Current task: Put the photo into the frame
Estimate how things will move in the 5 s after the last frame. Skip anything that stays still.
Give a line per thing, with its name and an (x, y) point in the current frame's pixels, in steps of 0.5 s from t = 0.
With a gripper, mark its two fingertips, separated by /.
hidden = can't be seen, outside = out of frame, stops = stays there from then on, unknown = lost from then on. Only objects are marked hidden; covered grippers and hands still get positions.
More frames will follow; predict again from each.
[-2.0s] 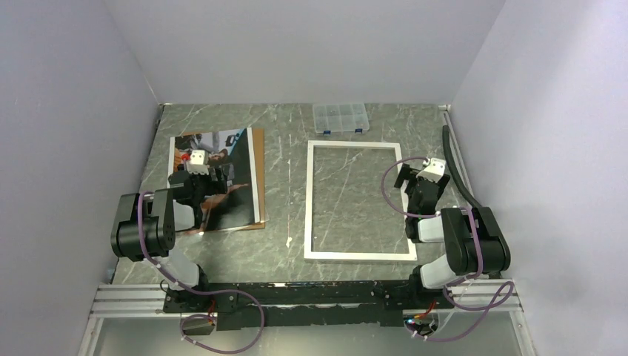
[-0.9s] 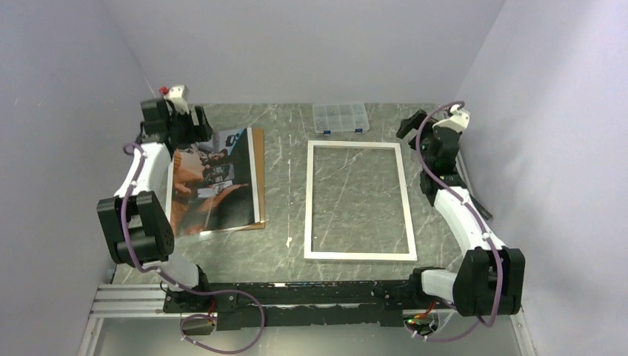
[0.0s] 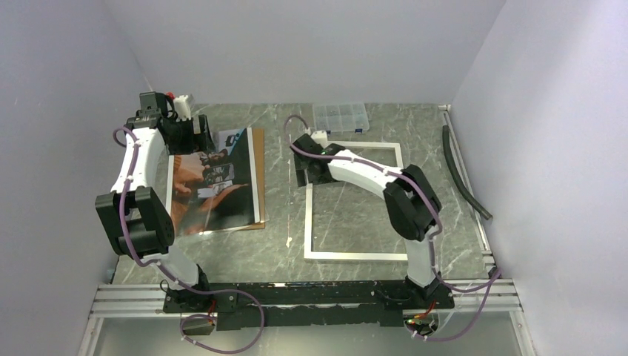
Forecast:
wooden picture frame: (358, 199) (358, 199) (356, 198) (342, 188) (314, 166) (321, 167) (330, 169) (342, 171) (356, 178) (358, 187) (350, 197)
robot's left gripper: (191, 152)/(215, 149) (190, 154)/(214, 151) (190, 156)/(214, 154) (192, 157)/(216, 156) (211, 159)/(233, 159) (241, 149)/(262, 155) (281, 142)/(300, 152) (313, 145)/(332, 158) (309, 161)/(328, 175) (285, 178)/(303, 189) (269, 183)/(285, 195)
robot's right gripper: (308, 182)/(335, 178) (302, 190)/(325, 186) (303, 189)/(311, 189) (287, 167)/(293, 167) (278, 131)/(283, 134) (279, 129)/(282, 134) (310, 129)/(311, 134) (342, 128)/(345, 140) (366, 135)/(377, 152) (379, 171)/(389, 179) (381, 193)/(390, 200)

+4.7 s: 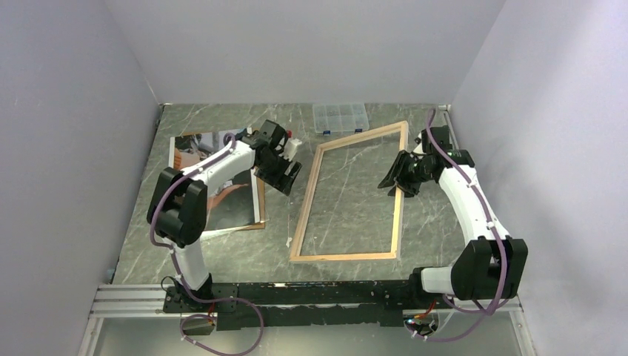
wooden picture frame: (352, 194) (348, 200) (344, 201) (340, 197) (338, 194) (343, 194) stops
robot's left gripper: (272, 184)/(289, 194) (264, 188)/(278, 201) (269, 184)/(283, 199) (268, 186)/(281, 201) (268, 190)/(281, 205) (277, 197)/(289, 212) (280, 192)/(292, 208) (230, 144)/(252, 155) (136, 159)/(164, 161) (128, 180)/(157, 182) (131, 186)/(157, 187)
robot's right gripper: (380, 186)/(389, 193) (380, 199)/(390, 205) (378, 201)/(388, 208) (373, 188)/(386, 198) (370, 180)/(387, 192) (373, 173)/(391, 185) (381, 181)/(400, 194) (355, 148)/(380, 160) (253, 162)/(280, 158) (252, 150)/(279, 149) (252, 164)/(278, 162)

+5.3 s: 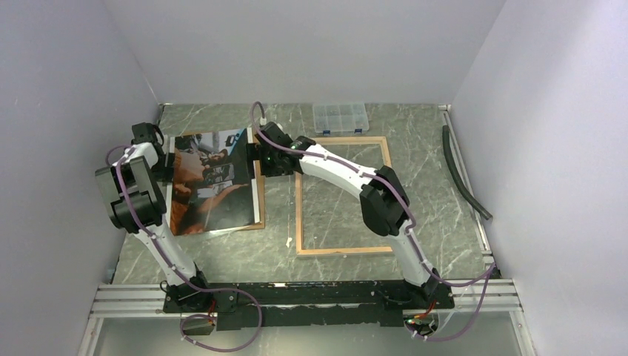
printed photo: (213, 181) (222, 180) (224, 182) (225, 183) (226, 184) (229, 183) (233, 180) (216, 182) (215, 182) (218, 184) (221, 185)
brown backing board: (221, 179) (225, 178) (227, 178) (228, 178) (229, 178) (233, 178) stops
clear plastic sheet: (218, 182) (223, 181) (225, 182) (226, 183) (227, 183) (231, 183) (236, 182) (238, 182) (253, 178) (290, 169) (322, 163)
robot's left gripper: (138, 182)/(163, 184) (151, 187)/(175, 190) (156, 188)/(180, 191) (157, 188)/(180, 192) (157, 188)/(180, 192) (165, 192)/(188, 194) (160, 191)/(185, 193) (158, 192)/(182, 195) (160, 191)/(184, 194) (174, 182)/(200, 187) (223, 154)/(246, 164)
robot's right gripper: (249, 178)/(275, 175) (253, 204)/(278, 203) (255, 206)/(277, 210) (252, 204)/(272, 210) (246, 189)/(262, 198) (244, 187)/(256, 201) (251, 181)/(260, 192) (259, 183)/(263, 189) (284, 177)/(284, 177) (325, 159)/(325, 159) (348, 155)/(348, 156)

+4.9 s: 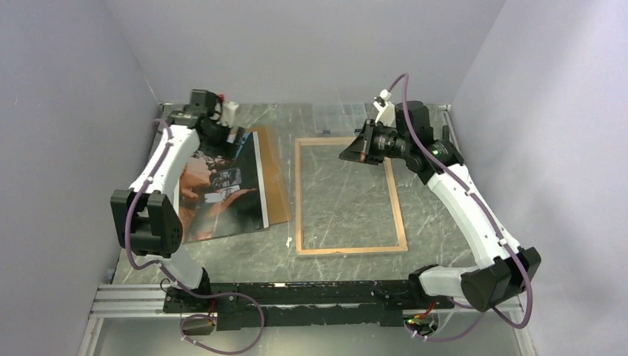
clear plastic sheet: (319, 162) (336, 169) (350, 174) (347, 176) (343, 175) (339, 172) (341, 163) (336, 188) stops
robot's left gripper: (210, 152)/(234, 160) (276, 175)/(295, 187) (290, 185)/(307, 196) (289, 193)/(300, 201) (286, 192)/(297, 201) (274, 190)/(292, 204) (243, 141)/(265, 149) (238, 170)/(259, 177) (254, 181)/(273, 190) (258, 184)/(276, 194) (262, 185)/(279, 195)
robot's right gripper: (341, 155)/(341, 155) (381, 171)/(382, 171) (384, 184)/(384, 184) (381, 189)/(381, 189) (376, 184)/(376, 185) (371, 176)/(371, 176) (348, 169)/(348, 169) (351, 202)/(351, 203) (361, 203)/(361, 203) stops

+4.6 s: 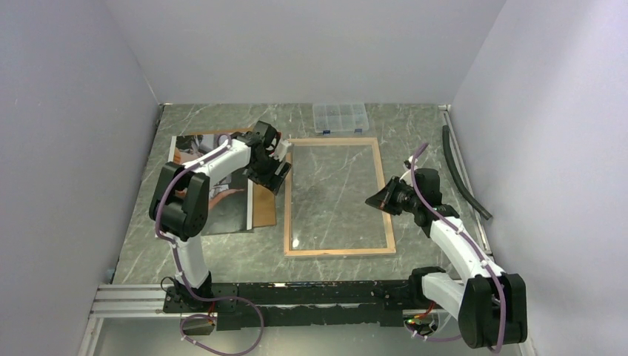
robot's right gripper: (367, 201)/(367, 201) (363, 199)/(363, 200) (357, 186)/(368, 194) (360, 183)/(374, 190) (357, 178)/(369, 184) (356, 168)/(368, 174) (359, 157)/(363, 158) (361, 155)/(361, 155) (354, 177)/(355, 177) (362, 183)/(362, 183) (370, 194)/(370, 194)

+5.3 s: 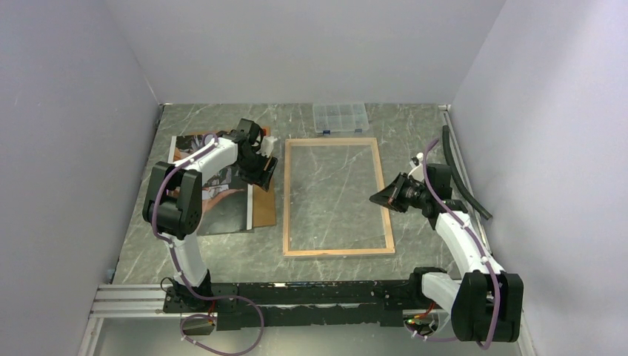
robot's left gripper: (253, 184)/(268, 190) (254, 184)/(269, 190) (256, 185)/(270, 191) (262, 188)/(275, 194) (265, 187)/(278, 194) stops
robot's right gripper: (372, 198)/(372, 198) (374, 199)/(374, 199) (372, 200)/(372, 200) (369, 199)/(369, 199) (369, 201)/(369, 201) (369, 202)/(369, 202) (369, 200)/(369, 200) (369, 200)/(369, 200) (368, 196)/(368, 196) (365, 195)/(365, 195) (354, 178)/(365, 181)

